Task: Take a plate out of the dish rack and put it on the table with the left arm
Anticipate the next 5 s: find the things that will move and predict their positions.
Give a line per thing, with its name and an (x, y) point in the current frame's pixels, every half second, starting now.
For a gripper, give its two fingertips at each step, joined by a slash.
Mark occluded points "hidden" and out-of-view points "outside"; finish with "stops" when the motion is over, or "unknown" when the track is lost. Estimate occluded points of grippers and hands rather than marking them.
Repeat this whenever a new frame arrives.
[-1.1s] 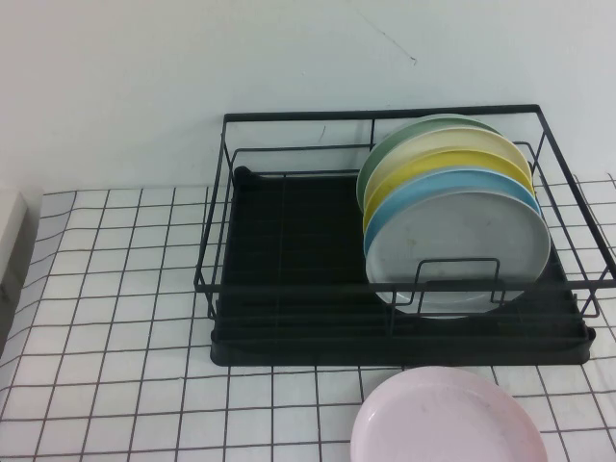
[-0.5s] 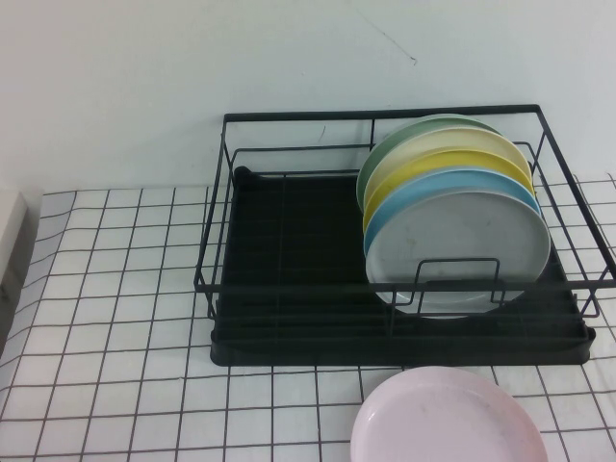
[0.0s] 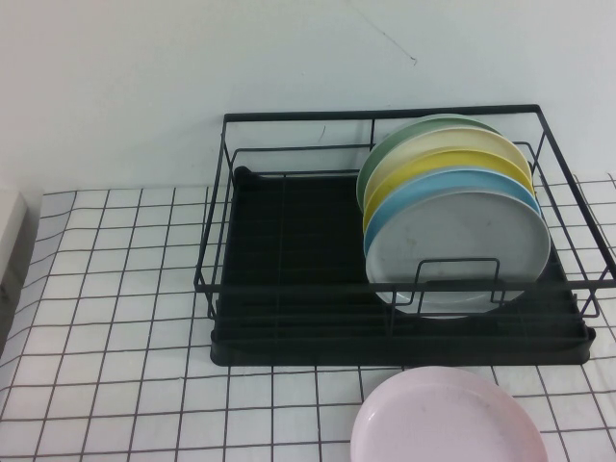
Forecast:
gray plate: (457, 253) (457, 253) (457, 253) (457, 253) (457, 253) (457, 253) (457, 253) (457, 253) (458, 254) (460, 255) (475, 232)
robot's left gripper: outside outside outside outside (85, 238)/(85, 238) (277, 158)/(290, 173) (374, 188)/(394, 221) (391, 195)/(412, 223) (400, 177)/(422, 206) (415, 218)/(433, 247) (417, 198)/(422, 204)

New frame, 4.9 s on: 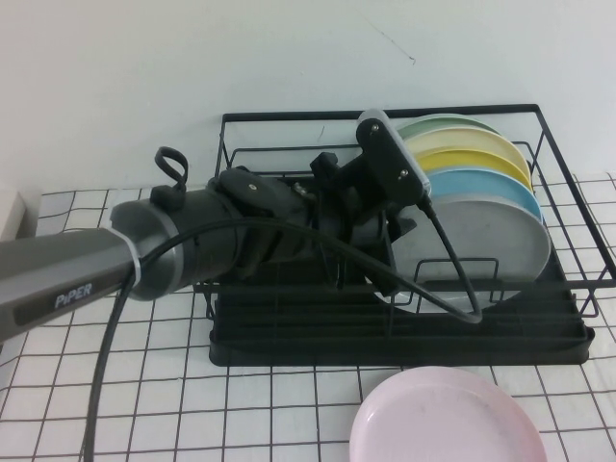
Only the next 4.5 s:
gray plate: (459, 257) (539, 131) (485, 334) (450, 419) (448, 438) (451, 451) stops
robot's left gripper: (407, 215)/(411, 221) (466, 65)/(474, 71) (402, 337)/(408, 341) (375, 405)/(381, 408) (377, 373)/(400, 386) (332, 246)/(333, 246) (236, 101)/(236, 101) (65, 151)/(66, 151) outside outside

